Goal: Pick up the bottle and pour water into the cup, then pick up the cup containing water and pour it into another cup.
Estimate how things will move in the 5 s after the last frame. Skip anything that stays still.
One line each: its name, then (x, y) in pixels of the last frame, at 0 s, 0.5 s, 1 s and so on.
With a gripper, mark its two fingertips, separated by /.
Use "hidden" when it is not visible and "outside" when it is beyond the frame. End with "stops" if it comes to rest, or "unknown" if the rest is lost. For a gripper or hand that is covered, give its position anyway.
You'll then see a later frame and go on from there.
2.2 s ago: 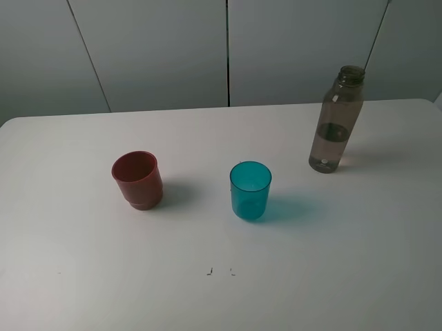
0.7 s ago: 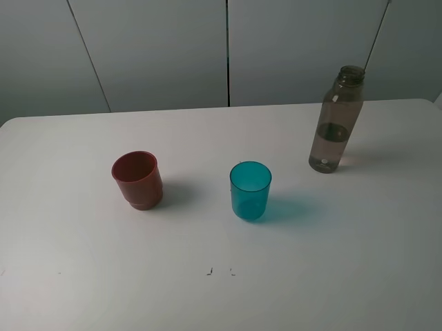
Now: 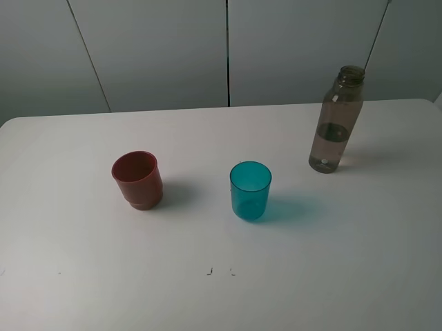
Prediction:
black robot gripper: outside outside outside outside outside (339, 144)/(341, 137) (325, 158)/(328, 145) (318, 166)/(322, 151) (314, 160)/(319, 146) (313, 159)/(324, 143) (305, 155)/(330, 138)

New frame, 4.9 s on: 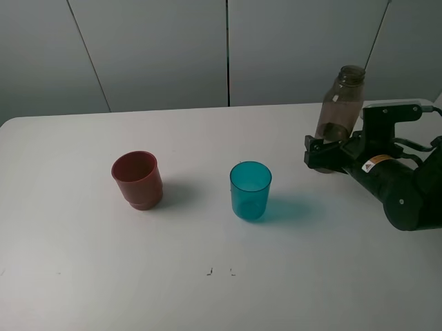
smoky transparent bottle: (336, 119) (336, 119) (336, 119) (336, 119) (336, 119) (335, 108) (335, 94) (328, 91) (316, 96) (307, 101) (303, 106)
black robot gripper: (305, 157)/(329, 140) (303, 150)/(334, 133) (300, 146)/(333, 129) (299, 141)/(333, 125) (299, 144)/(328, 128) (299, 137)/(327, 119) (299, 129)/(327, 108) (297, 127)/(325, 102) (293, 128)/(321, 100) (291, 129)/(316, 95) (297, 133)/(308, 90)

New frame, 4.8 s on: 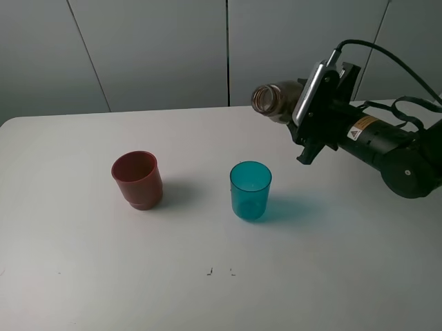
smoky transparent bottle: (303, 104) (302, 111) (299, 117) (299, 119) (300, 119) (302, 118) (303, 117) (303, 116) stops
black robot gripper: (294, 132)/(309, 90) (301, 135)/(306, 89) (305, 138)/(298, 92) (308, 138)/(295, 93) (311, 137)/(296, 93) (313, 136)/(297, 93) (315, 135)/(298, 92) (316, 133)/(296, 92) stops

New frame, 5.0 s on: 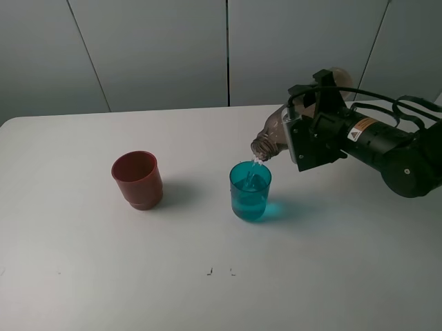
smoky transparent bottle: (303, 113) (302, 113) (300, 114) (298, 121) (296, 128) (298, 117) (332, 92) (328, 84) (322, 86) (314, 92) (309, 96)
black robot gripper: (318, 130)/(294, 90) (318, 130)/(293, 90) (316, 131)/(291, 90) (310, 139)/(292, 97) (300, 147)/(296, 105) (281, 138)/(309, 112) (305, 124)/(319, 104) (302, 110)/(317, 93) (298, 110)/(312, 94) (293, 116)/(305, 100) (289, 121)/(303, 105)

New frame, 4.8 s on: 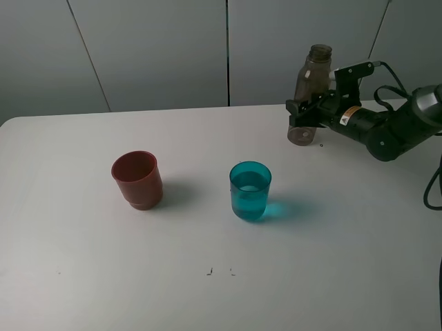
black robot gripper: (290, 121)/(301, 103) (286, 122)/(308, 107) (284, 126)/(314, 112) (294, 139)/(330, 121) (305, 151)/(346, 130) (295, 212)/(327, 176) (287, 224)/(315, 187) (271, 225)/(296, 185) (262, 218)/(282, 177) (251, 218)/(268, 174) (248, 214)/(265, 171)

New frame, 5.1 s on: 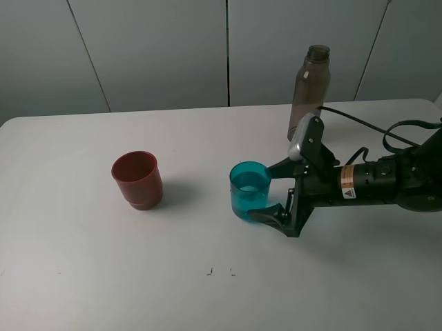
teal transparent cup: (250, 190) (250, 190) (250, 190) (250, 190) (250, 190) (250, 190) (250, 183) (246, 158) (233, 121) (218, 83) (192, 92)
black robot gripper: (248, 214)/(264, 171) (239, 215)/(257, 169) (232, 213)/(252, 167) (226, 208)/(245, 165) (226, 203)/(244, 166) (228, 200)/(247, 167) (228, 193)/(247, 160) (222, 169)/(243, 135) (208, 127)/(233, 99) (191, 83)/(223, 62) (168, 92)/(197, 72)

